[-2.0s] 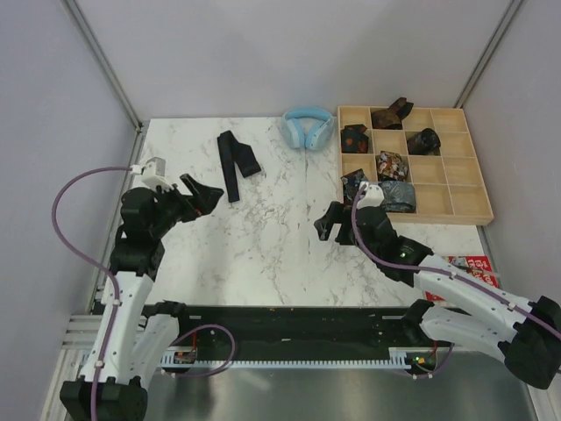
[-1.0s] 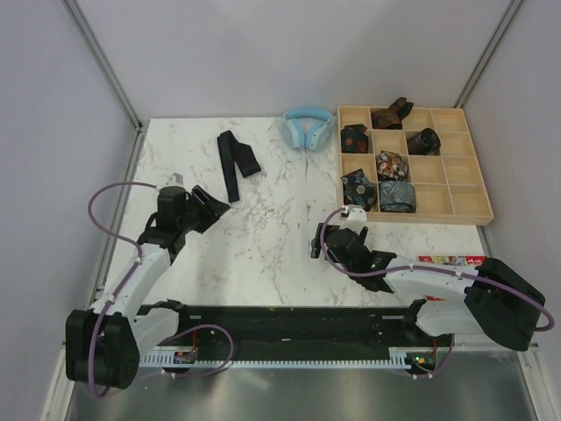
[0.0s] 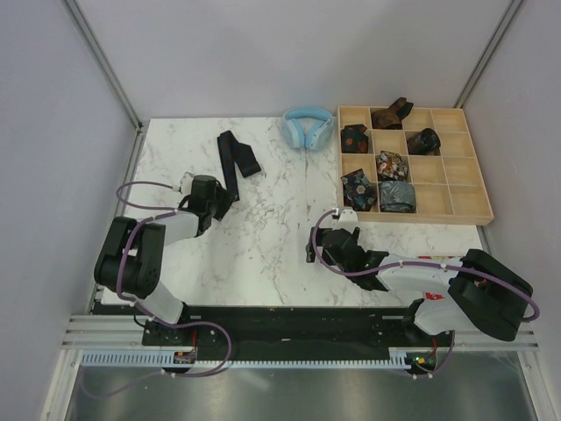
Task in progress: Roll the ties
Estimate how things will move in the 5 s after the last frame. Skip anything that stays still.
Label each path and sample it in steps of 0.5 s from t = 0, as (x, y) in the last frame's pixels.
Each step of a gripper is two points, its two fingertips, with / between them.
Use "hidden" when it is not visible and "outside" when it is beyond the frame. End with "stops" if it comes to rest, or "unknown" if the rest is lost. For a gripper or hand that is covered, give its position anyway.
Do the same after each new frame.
dark necktie: (238, 160) (238, 160) (238, 160) (237, 160) (236, 156) (248, 169) (261, 202) (265, 228) (265, 230) (269, 227) (281, 219)
robot's left gripper: (228, 205)/(235, 194) (229, 201)/(235, 191) (229, 205)/(236, 195) (233, 199)/(233, 199) (233, 151)/(233, 151) (259, 166)/(259, 166) (265, 241)/(265, 241) (238, 287)/(238, 287) (234, 283)/(234, 283) (230, 277)/(230, 277) (224, 262)/(224, 262)
robot's right gripper: (307, 247)/(333, 246) (307, 247)/(333, 246) (307, 247)/(333, 246) (306, 246)/(332, 246) (294, 235)/(320, 235) (291, 203)/(318, 206) (319, 194)/(346, 202) (274, 215)/(297, 215) (236, 204)/(246, 203) (267, 184)/(273, 185) (302, 176)/(308, 177)

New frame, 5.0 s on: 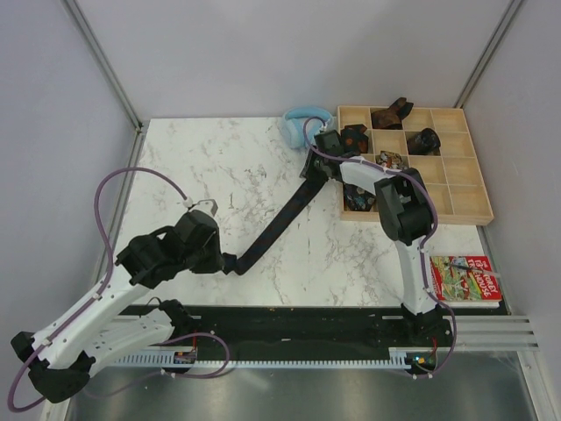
robot's left gripper: (224, 262)/(224, 262) (218, 285)/(218, 285) (220, 298)/(220, 298) (227, 291)/(227, 291) (230, 280)/(230, 280) (237, 271)/(237, 271) (231, 260)/(251, 257) (212, 261)/(234, 251) (209, 275)/(226, 261) (210, 281)/(225, 266) (216, 270)/(225, 262)
robot's right gripper: (302, 176)/(308, 177) (275, 187)/(282, 188) (242, 263)/(248, 264) (232, 282)/(237, 282) (234, 287)/(238, 287) (262, 266)/(266, 267) (266, 278)/(271, 278) (252, 269)/(257, 269) (243, 271)/(246, 271) (247, 266)/(250, 265) (248, 262)/(252, 262)

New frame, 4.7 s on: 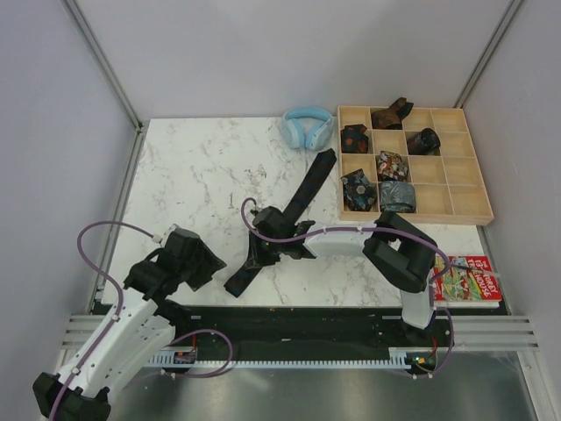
robot's left gripper: (211, 276)/(224, 264) (218, 269)/(226, 262) (223, 276)/(229, 271) (229, 282)/(235, 278) (223, 288)/(238, 274) (220, 288)/(232, 274) (219, 292)/(231, 278) (222, 297)/(233, 285) (224, 296)/(235, 285) (230, 294)/(238, 286) (235, 288)/(235, 288)
robot's right gripper: (247, 266)/(250, 266) (250, 271)/(254, 270) (250, 298)/(255, 296) (240, 295)/(245, 294) (247, 297)/(252, 295) (253, 282)/(255, 281) (250, 271)/(250, 271) stops

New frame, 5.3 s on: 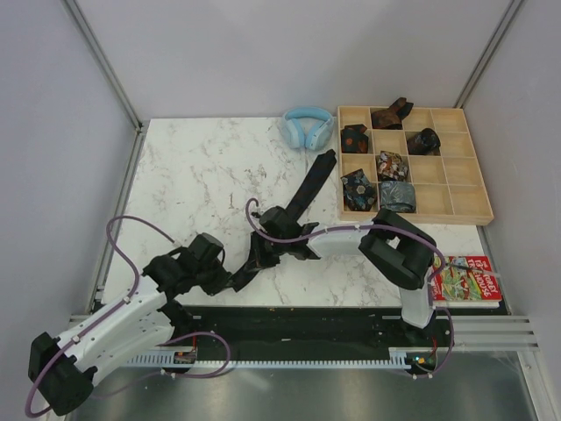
robot's left gripper: (233, 282)/(233, 282) (231, 277)/(231, 277) (232, 272)/(232, 272) (238, 265)/(238, 265) (242, 257)/(242, 257) (235, 253)/(259, 240) (216, 272)/(234, 259) (215, 280)/(231, 268) stops
robot's right gripper: (246, 270)/(246, 270) (233, 282)/(233, 282) (232, 278)/(232, 278) (244, 269)/(245, 269) (259, 267)/(264, 266) (268, 270)/(274, 269) (252, 251)/(255, 251) (246, 252)/(247, 252) stops

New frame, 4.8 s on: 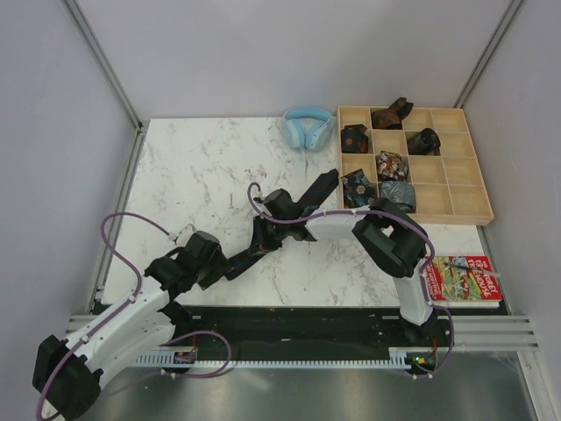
dark necktie: (280, 226) (280, 226) (280, 225) (280, 225) (280, 239) stops
robot's left gripper: (218, 276)/(232, 266) (221, 279)/(233, 269) (231, 270)/(234, 267) (233, 263)/(233, 263) (229, 265)/(230, 265) (231, 267)/(231, 266) (231, 263)/(232, 263) (233, 263)/(250, 259) (220, 256)/(248, 245) (207, 278)/(230, 263) (209, 281)/(231, 266)
robot's right gripper: (249, 255)/(250, 255) (249, 255)/(249, 255) (249, 255)/(249, 255) (248, 256)/(249, 256) (236, 282)/(236, 282) (239, 283)/(240, 282) (270, 268)/(271, 268) (279, 267)/(280, 267) (267, 253)/(269, 253) (234, 254)/(236, 253) (243, 258)/(244, 257)

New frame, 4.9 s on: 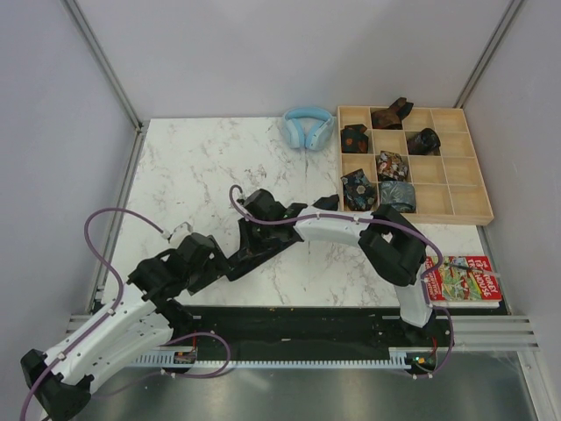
dark necktie: (280, 239) (281, 238) (281, 238) (282, 237) (282, 237) (276, 249) stops
robot's left gripper: (209, 280)/(231, 265) (214, 279)/(235, 265) (220, 274)/(239, 262) (228, 270)/(239, 263) (233, 266)/(238, 263) (225, 271)/(229, 269) (224, 272)/(229, 271) (236, 267)/(240, 265) (245, 266)/(249, 264) (240, 264)/(262, 259) (221, 256)/(246, 248)
robot's right gripper: (240, 257)/(241, 257) (249, 258)/(250, 258) (250, 257)/(251, 257) (250, 257)/(251, 257) (250, 257)/(250, 257) (238, 273)/(239, 273) (234, 280)/(235, 280) (241, 278)/(242, 278) (256, 277)/(262, 276) (267, 274)/(274, 273) (254, 260)/(260, 259)

